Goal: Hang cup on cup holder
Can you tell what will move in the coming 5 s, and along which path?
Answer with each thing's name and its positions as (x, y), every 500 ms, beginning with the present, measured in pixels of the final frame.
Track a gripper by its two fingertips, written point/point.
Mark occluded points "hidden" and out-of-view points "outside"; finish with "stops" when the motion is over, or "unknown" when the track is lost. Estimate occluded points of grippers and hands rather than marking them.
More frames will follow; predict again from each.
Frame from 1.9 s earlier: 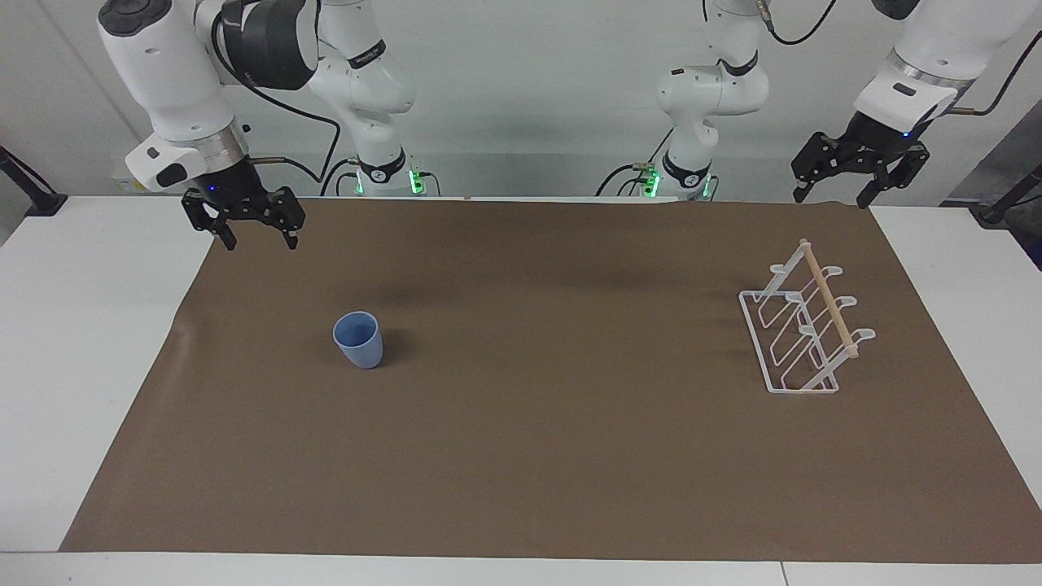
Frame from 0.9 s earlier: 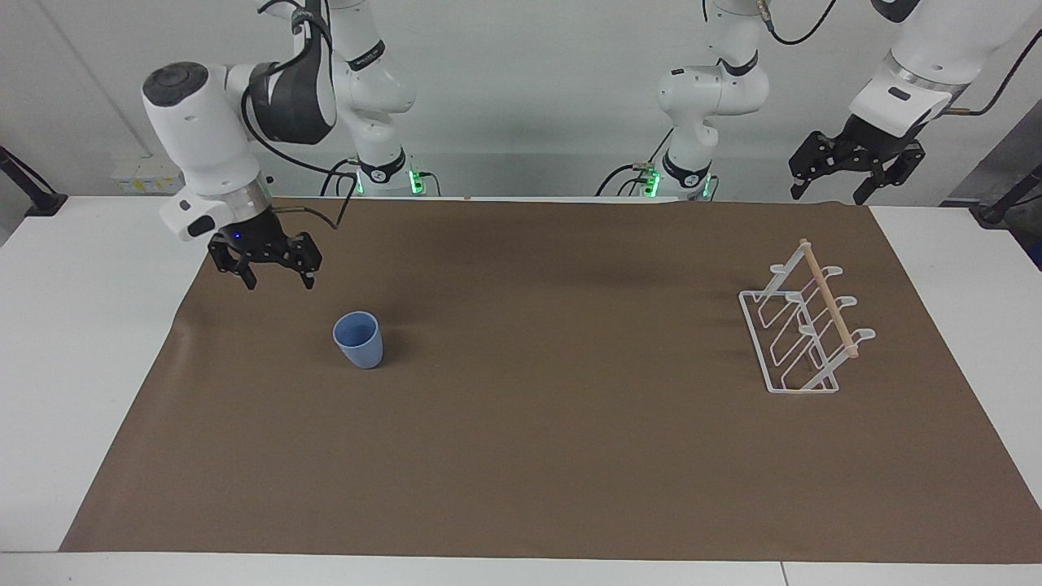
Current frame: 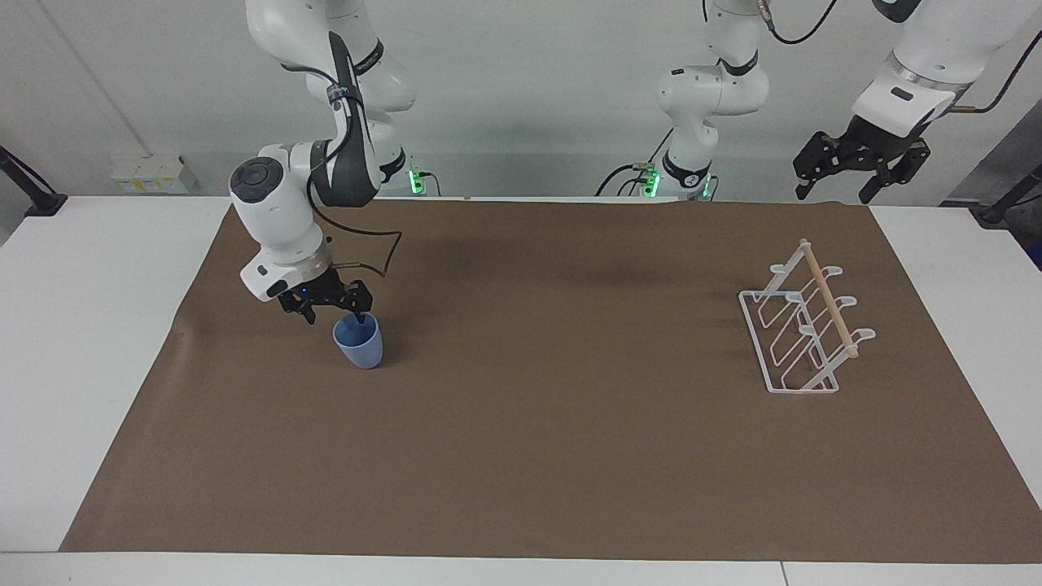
blue plastic cup: (358, 340) (358, 340) (358, 340) (356, 338) (355, 333) (383, 307) (430, 266) (640, 142) (698, 113) (707, 118) (708, 119)
robot's left gripper: (804, 194)/(863, 197) (807, 195)/(866, 197) (806, 194)/(865, 197) (799, 192)/(858, 195) (799, 191)/(857, 194) (795, 191)/(854, 194) (782, 194)/(843, 203) (755, 202)/(808, 233) (738, 194)/(773, 233) (742, 193)/(773, 232) (741, 187)/(764, 228)
robot's right gripper: (315, 322)/(361, 321) (308, 327)/(353, 327) (308, 329)/(353, 330) (324, 333)/(344, 333) (333, 333)/(337, 334) (359, 307)/(362, 307) (457, 229)/(460, 228) (610, 158)/(613, 156) (687, 121)/(690, 119) (679, 132)/(682, 130) (679, 133)/(682, 131)

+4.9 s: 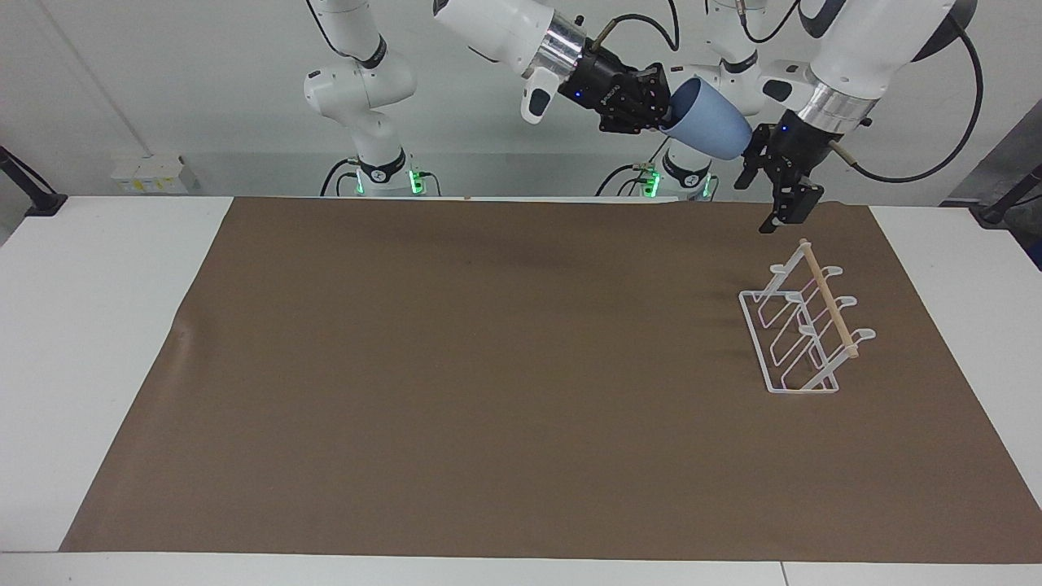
blue plastic cup: (708, 119) (708, 119) (695, 142) (694, 140) (694, 140) (696, 135) (702, 133) (706, 136) (776, 171) (835, 199) (879, 221)
robot's left gripper: (743, 189)/(768, 230) (731, 166)/(751, 209) (708, 152)/(724, 194) (687, 137)/(699, 179) (684, 136)/(693, 172) (685, 136)/(694, 169) (694, 136)/(704, 169) (747, 161)/(765, 191) (807, 183)/(828, 213) (852, 206)/(875, 233) (894, 210)/(914, 240)
robot's right gripper: (679, 133)/(682, 130) (676, 139)/(679, 137) (670, 153)/(672, 151) (669, 154)/(672, 152) (671, 150)/(673, 148) (672, 146)/(675, 145) (652, 159)/(683, 140) (574, 224)/(622, 187) (410, 286)/(463, 261) (316, 264)/(374, 259) (329, 257)/(384, 256)

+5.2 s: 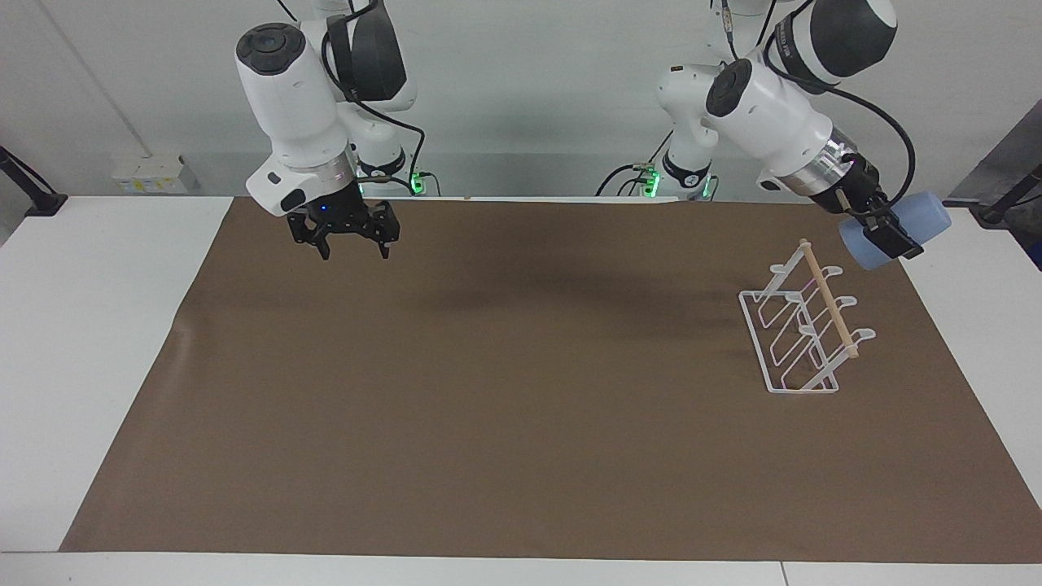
blue plastic cup: (895, 230) (882, 251) (874, 273) (864, 294) (852, 305) (835, 316) (800, 336) (790, 343) stops
robot's left gripper: (901, 220)/(920, 252) (884, 243)/(898, 276) (882, 270)/(892, 302) (876, 283)/(885, 315) (863, 296)/(870, 327) (861, 290)/(870, 328) (856, 283)/(866, 321) (859, 261)/(882, 295) (866, 219)/(918, 242) (835, 212)/(893, 237) (800, 198)/(861, 211)

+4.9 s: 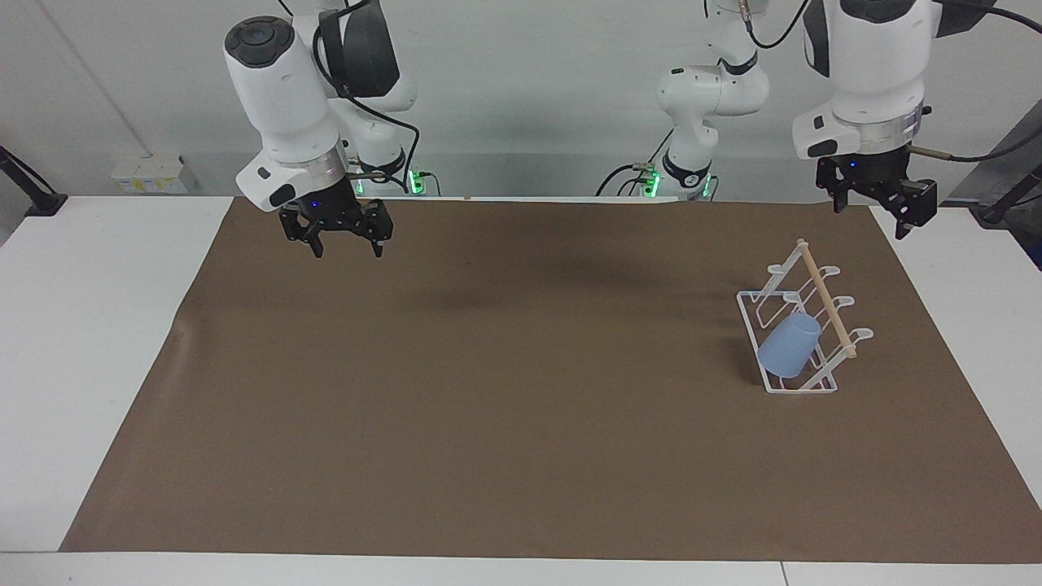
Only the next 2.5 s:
robot's left gripper: (815, 203)/(876, 220) (776, 191)/(837, 200) (783, 191)/(842, 200) (804, 194)/(864, 203) (814, 191)/(874, 198) (811, 187)/(869, 195)

